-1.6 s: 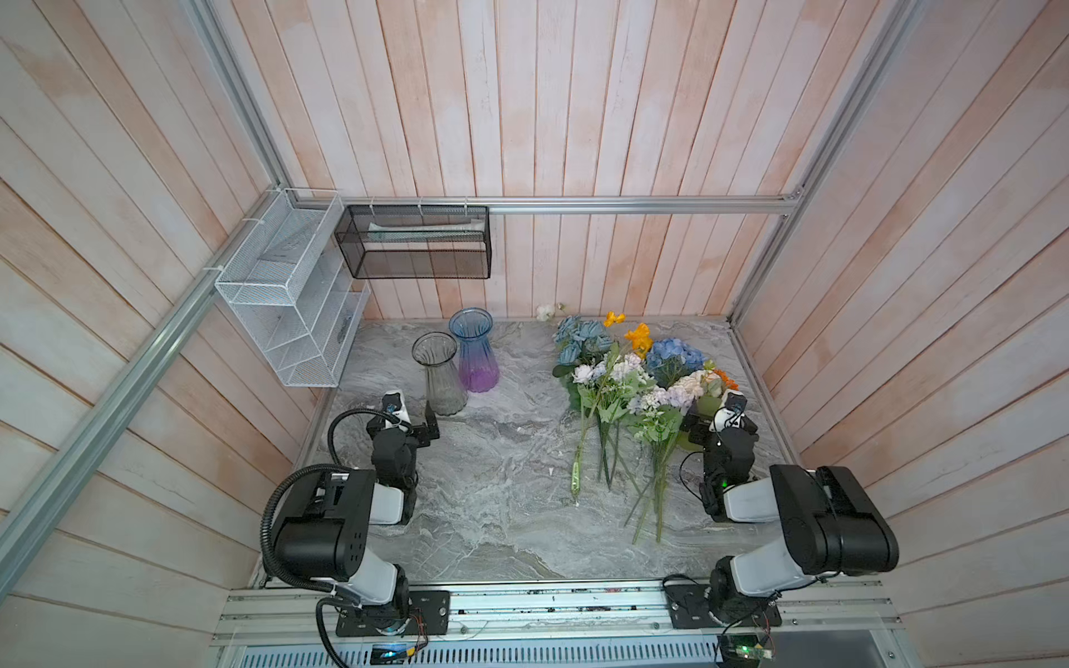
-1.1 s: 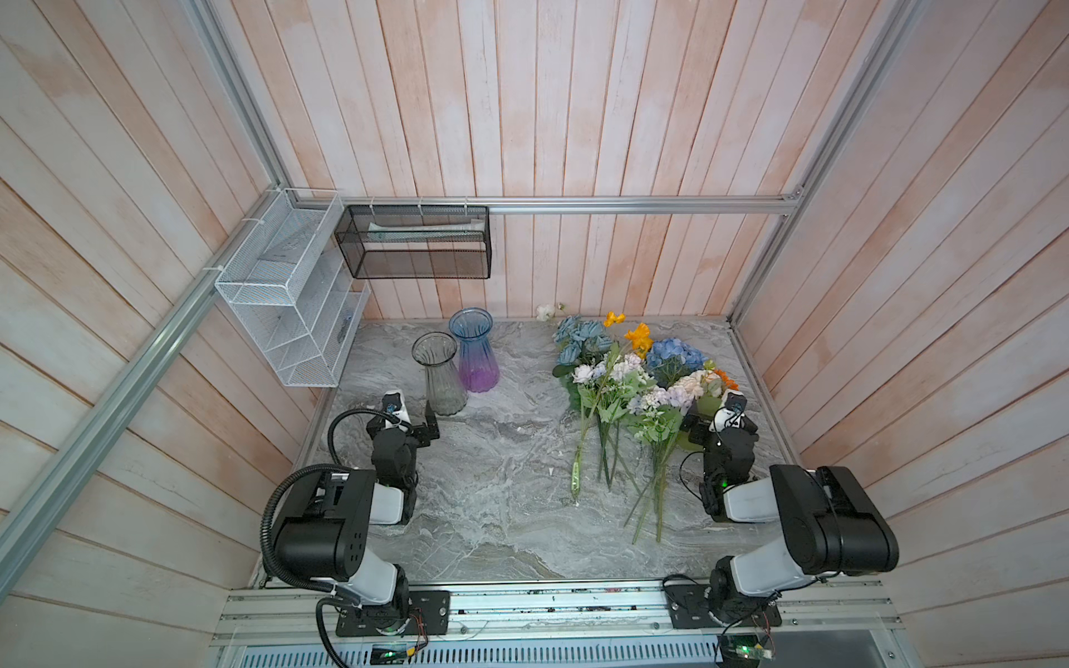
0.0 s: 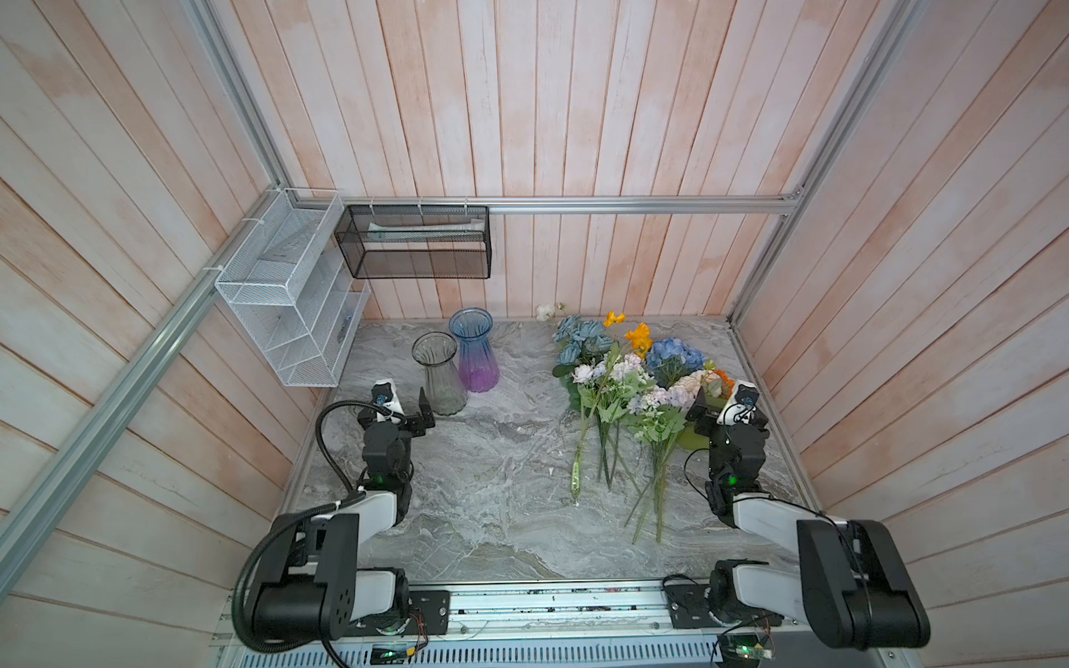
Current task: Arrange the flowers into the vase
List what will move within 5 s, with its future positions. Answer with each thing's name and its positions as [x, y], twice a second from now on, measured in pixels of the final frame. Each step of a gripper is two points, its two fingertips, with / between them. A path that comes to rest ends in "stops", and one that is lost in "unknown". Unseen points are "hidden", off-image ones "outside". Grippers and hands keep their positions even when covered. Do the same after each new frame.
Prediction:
clear ribbed glass vase: [441, 372] [441, 372] [441, 372] [439, 371] [434, 367] [449, 376] [486, 397] [519, 414] [533, 415] [532, 430] [529, 438]
robot's left gripper: [379, 397]/[422, 390] [408, 382]/[452, 378] [417, 368]/[458, 366] [408, 356]/[446, 350] [415, 352]/[442, 348] [421, 362]/[449, 359] [458, 390]/[487, 390] [512, 395]/[540, 402] [517, 385]/[559, 395] [512, 401]/[554, 415] [510, 405]/[552, 419]
robot's right gripper: [703, 388]/[747, 400] [687, 365]/[728, 378] [656, 358]/[695, 365] [649, 360]/[689, 365] [651, 356]/[692, 361] [650, 355]/[692, 359] [651, 354]/[691, 360] [653, 353]/[691, 359] [622, 371]/[649, 374] [590, 394]/[611, 400] [583, 398]/[604, 404]

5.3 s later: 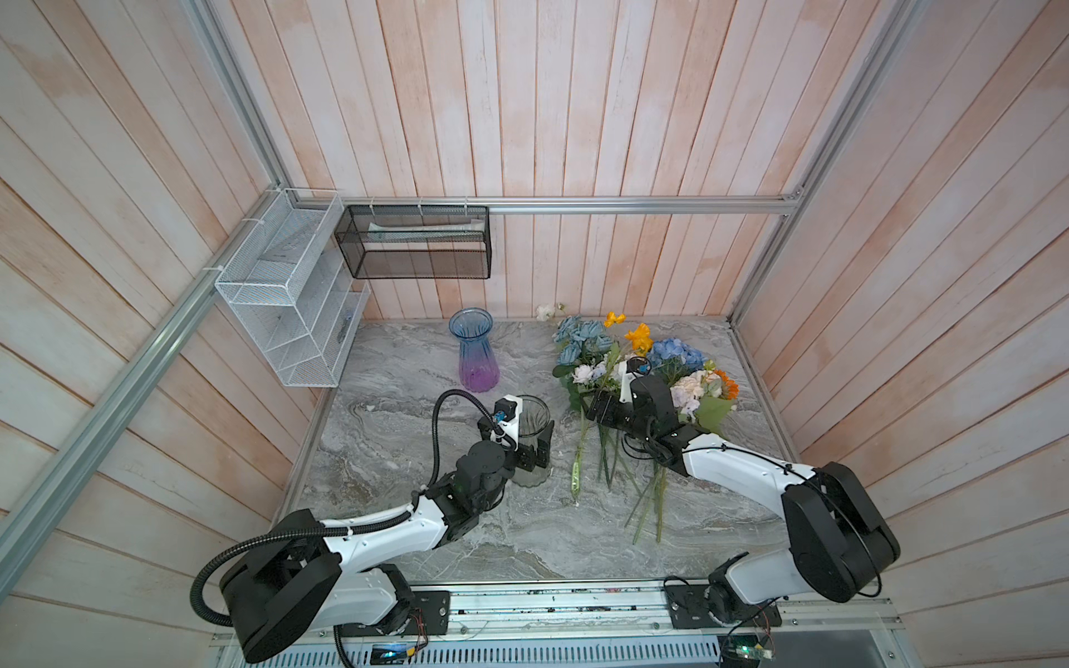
yellow-orange poppy stem: [608, 391] [608, 391] [608, 391] [608, 391] [608, 391] [608, 391] [608, 391] [613, 380] [631, 314] [628, 221] [568, 219]
robot's left gripper: [511, 410]/[552, 424] [509, 421]/[550, 438] [502, 414]/[544, 435] [470, 373]/[515, 383] [462, 371]/[503, 373] [461, 375]/[502, 375] [461, 378]/[501, 377] [461, 380]/[500, 379] [459, 380]/[499, 378] [448, 377]/[487, 374] [432, 394]/[467, 384]
robot's right gripper: [580, 396]/[606, 404] [577, 397]/[604, 404] [578, 393]/[600, 399] [580, 401]/[598, 407] [582, 406]/[588, 408] [577, 411]/[588, 416] [579, 414]/[584, 417] [583, 414]/[585, 415] [606, 359]/[607, 359] [602, 277]/[604, 276] [521, 316]/[521, 314]

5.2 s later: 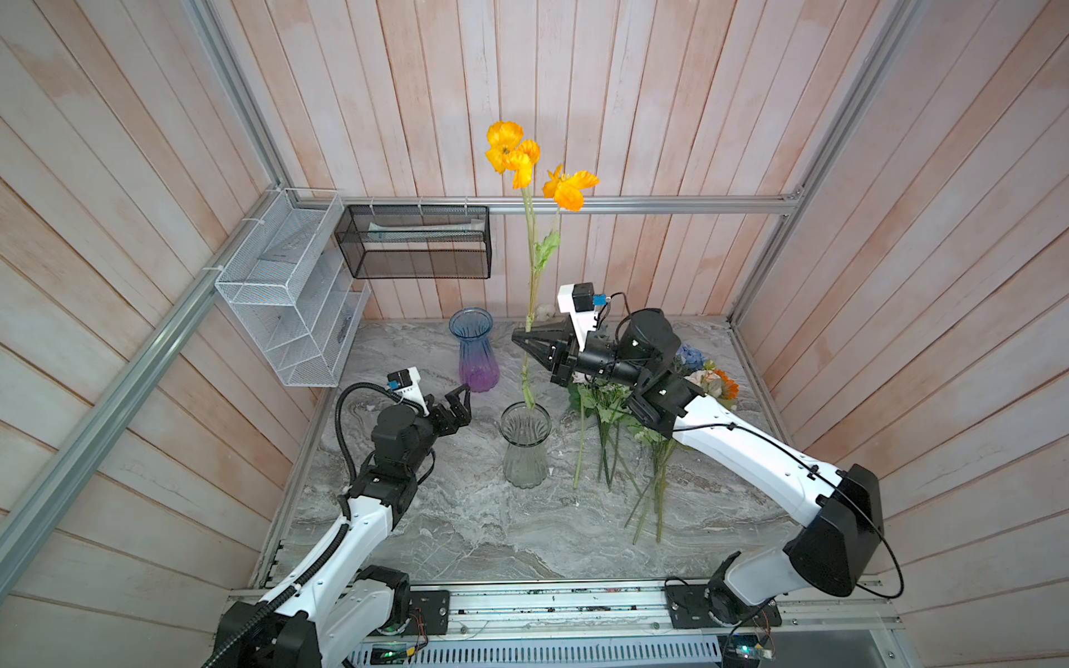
yellow-orange poppy stem: [536, 239] [516, 309] [496, 339] [490, 341] [486, 341] [491, 346] [507, 358] stops
robot's left gripper: [434, 396]/[468, 387] [452, 386]/[485, 393] [491, 371]/[512, 383] [500, 368]/[507, 372] [503, 369]/[504, 370] [514, 381]/[515, 381] [505, 386]/[534, 399] [480, 387]/[520, 400] [447, 396]/[488, 395] stops
robot's right gripper: [512, 338]/[513, 336] [504, 393]/[505, 391] [501, 409]/[503, 407] [501, 411]/[502, 409] [501, 413]/[508, 403] [556, 374]/[573, 361] [593, 378]/[609, 379] [569, 419]/[582, 421] [575, 424]/[587, 428] [577, 436]/[581, 437] [576, 432]/[577, 433]

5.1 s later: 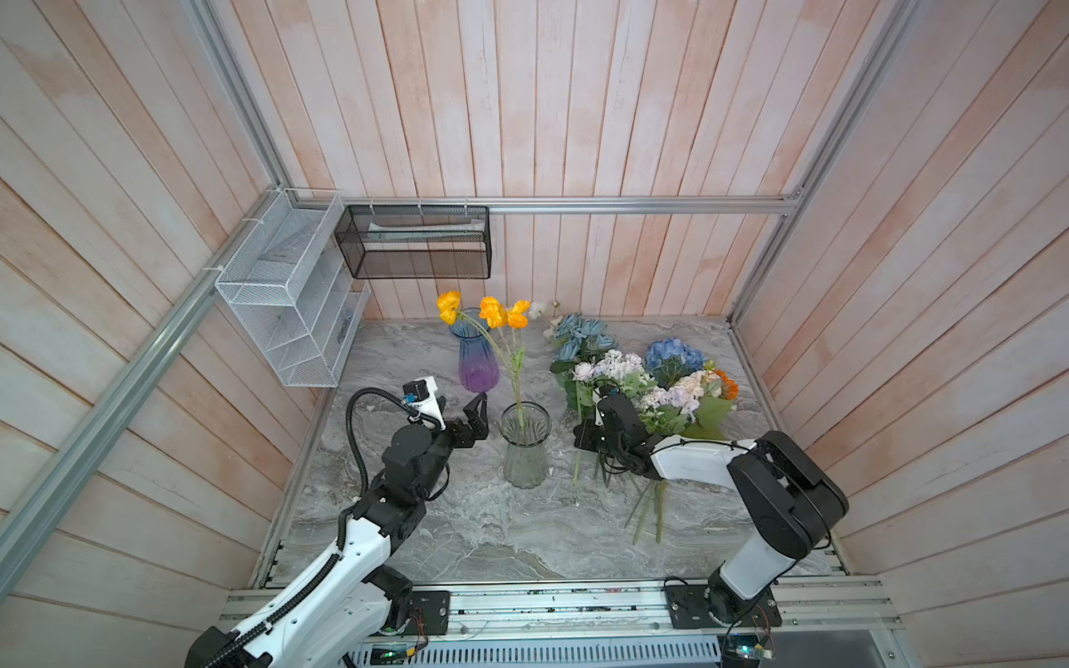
white poppy stem: [563, 379] [559, 326] [570, 260] [552, 166] [443, 203] [360, 266] [364, 287] [377, 288] [415, 307] [455, 329] [458, 336]
pale pink flower with dark leaves: [575, 381] [539, 376] [531, 382] stops
robot's left gripper: [445, 398]/[484, 395] [446, 398]/[485, 394] [447, 391]/[486, 390] [454, 360]/[495, 371] [469, 343]/[505, 368] [480, 334]/[500, 349] [479, 331]/[483, 334] [480, 331]/[483, 333] [495, 351]/[497, 352] [516, 385]/[518, 386] [504, 383]/[536, 396]
robot's right gripper: [574, 430]/[576, 430] [578, 396]/[579, 396] [595, 374]/[597, 374] [596, 324]/[597, 323] [521, 360]/[522, 358] [506, 392]/[507, 390] [509, 394]/[510, 392] [505, 408]/[518, 384] [528, 395]/[550, 368] [573, 367]/[614, 348] [601, 357]/[641, 351]

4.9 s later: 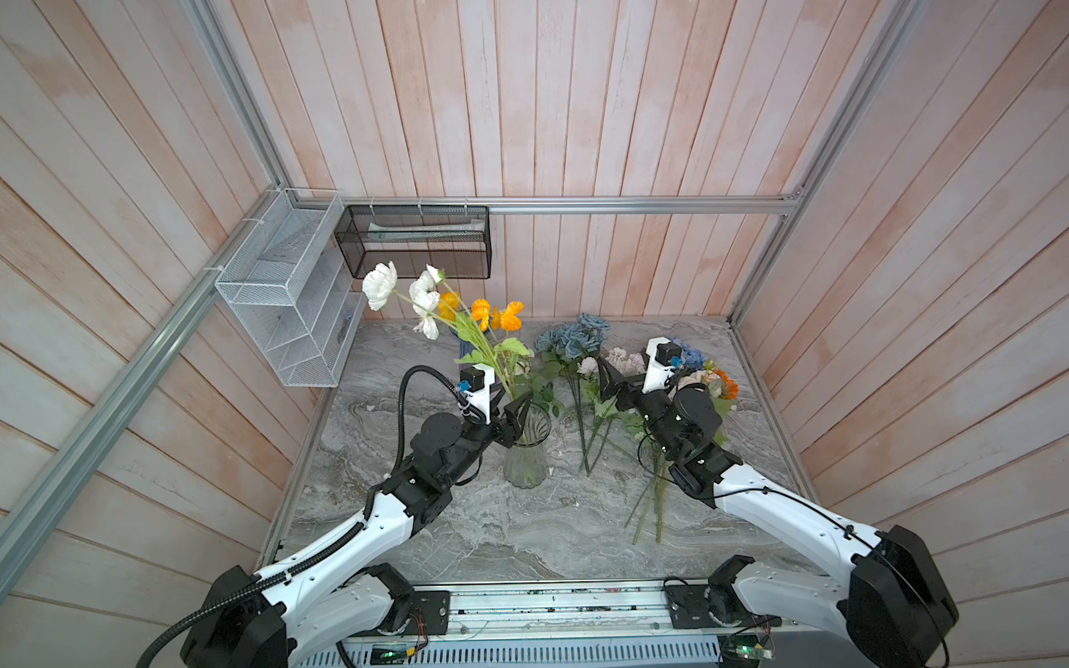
dusty blue rose bunch: [573, 366] [573, 366] [573, 366] [573, 366] [573, 366] [573, 366] [571, 361] [571, 342] [583, 289] [597, 240] [542, 241]
robot's left gripper: [508, 384]/[533, 394] [488, 388]/[528, 402] [458, 398]/[501, 401] [443, 401]/[484, 397] [444, 399]/[484, 395] [443, 399]/[484, 395] [442, 398]/[482, 394] [440, 398]/[480, 394] [441, 398]/[480, 393] [451, 400]/[489, 397] [448, 391]/[488, 391]
robot's right gripper: [600, 357]/[641, 351] [595, 355]/[625, 351] [566, 383]/[587, 380] [560, 394]/[575, 393] [569, 401]/[583, 401] [573, 403]/[579, 403] [574, 401]/[576, 401] [576, 383]/[578, 383] [583, 342]/[584, 342] [594, 318]/[594, 317] [539, 319]/[540, 317]

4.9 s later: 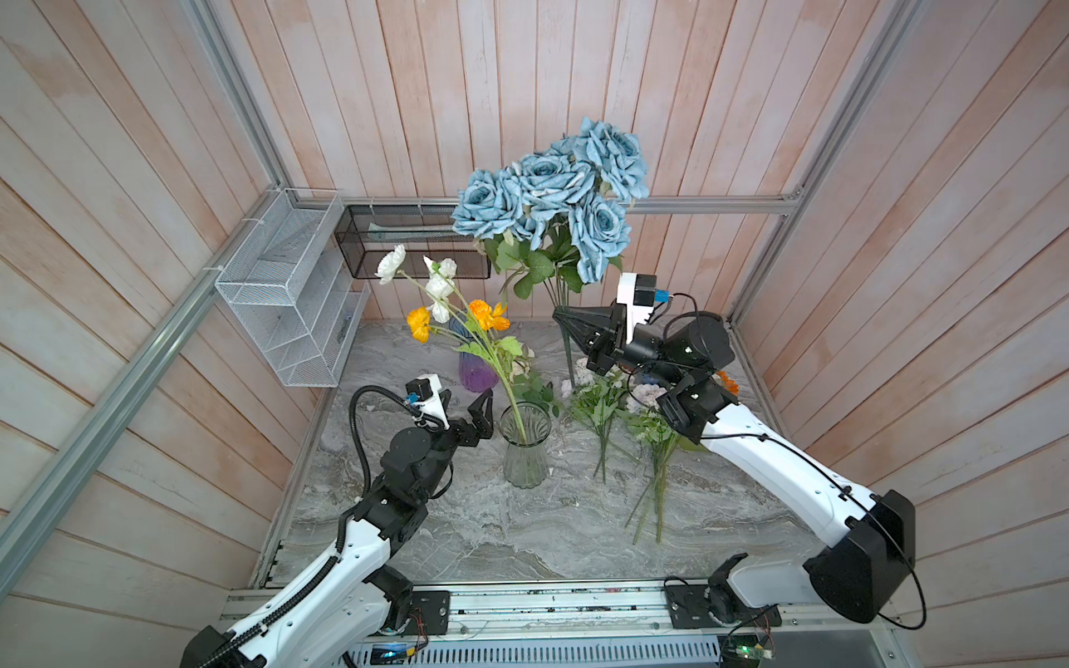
dusty blue rose bunch: [553, 227] [497, 295] [472, 338] [467, 357] [469, 362] [476, 360] [492, 365] [496, 375] [493, 381] stops
robot's left gripper: [450, 391]/[490, 391] [443, 395]/[485, 398] [465, 400]/[499, 413] [485, 390]/[502, 397] [492, 386]/[495, 387] [495, 387]/[497, 389] [507, 395]/[513, 398] [494, 397]/[533, 411] [484, 407]/[524, 420] [475, 414]/[516, 423] [477, 415]/[516, 423]
robot's right gripper: [553, 314]/[554, 312] [503, 366]/[503, 364] [497, 400]/[498, 398] [494, 410]/[494, 408] [495, 410]/[496, 408] [513, 416]/[525, 390] [563, 377]/[583, 360] [589, 364]/[612, 353] [615, 355]/[636, 353] [593, 391]/[608, 391] [588, 420]/[603, 421]

